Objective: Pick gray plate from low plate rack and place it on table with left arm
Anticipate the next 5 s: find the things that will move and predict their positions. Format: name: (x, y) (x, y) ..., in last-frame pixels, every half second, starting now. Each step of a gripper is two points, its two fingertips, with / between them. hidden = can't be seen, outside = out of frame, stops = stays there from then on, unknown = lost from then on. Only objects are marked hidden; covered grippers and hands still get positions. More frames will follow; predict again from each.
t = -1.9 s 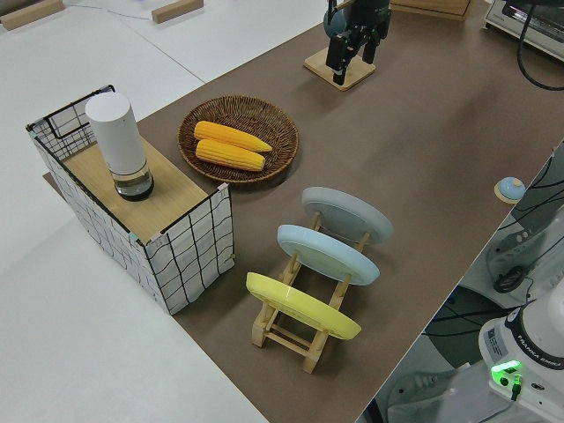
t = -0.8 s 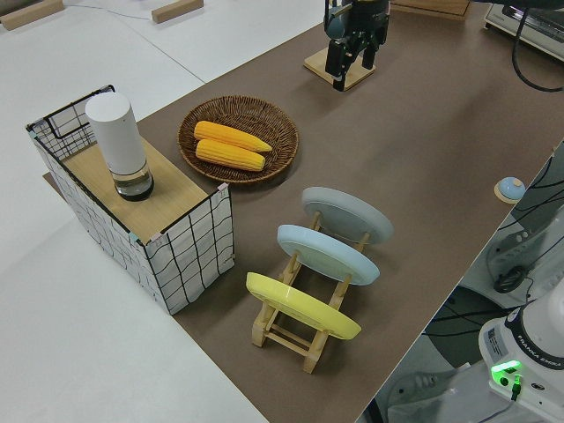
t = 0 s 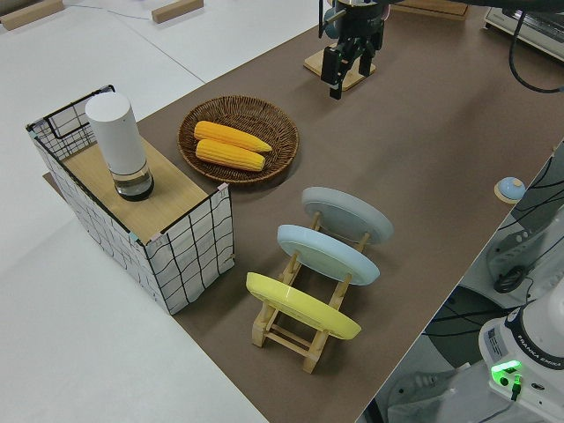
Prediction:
gray plate: (347, 217) (347, 217) (347, 217) (347, 217) (347, 217) (347, 217) (348, 216) (349, 213) (350, 210) (360, 191) (374, 167)
robot's left gripper: (361, 73)/(334, 94) (365, 84)/(333, 109) (362, 101)/(327, 129) (359, 124)/(326, 151) (368, 158)/(338, 184) (362, 184)/(333, 208) (360, 192)/(333, 216) (351, 204)/(341, 212) (347, 206)/(344, 208) (354, 193)/(351, 195) (369, 159)/(366, 162)

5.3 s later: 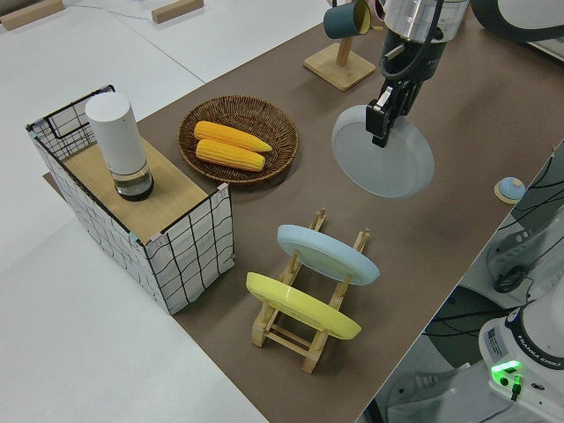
gray plate: (382, 152) (406, 120) hidden hidden hidden hidden hidden hidden hidden (394, 169) (389, 176)
robot's left gripper: (382, 137)/(380, 140) (401, 116)/(399, 119) (412, 106)/(410, 110) (405, 117)/(403, 121) (393, 146)/(391, 150) (390, 163)/(388, 166) (394, 162)/(392, 166) (395, 166)/(393, 169) (397, 161)/(391, 173) (402, 149)/(381, 183) (394, 140)/(371, 173)

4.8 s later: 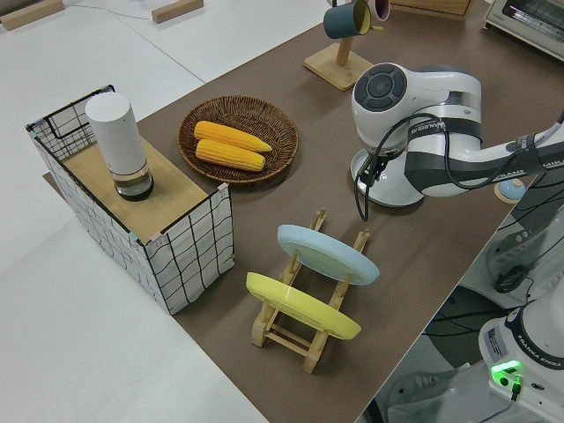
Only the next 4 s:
robot's left gripper: (397, 143)/(375, 176) (386, 138)/(363, 170) (385, 107)/(362, 135) (386, 79)/(361, 105) (386, 72)/(360, 97) (382, 75)/(357, 99) (387, 73)/(361, 97) (386, 75)/(360, 98) (384, 80)/(357, 100)

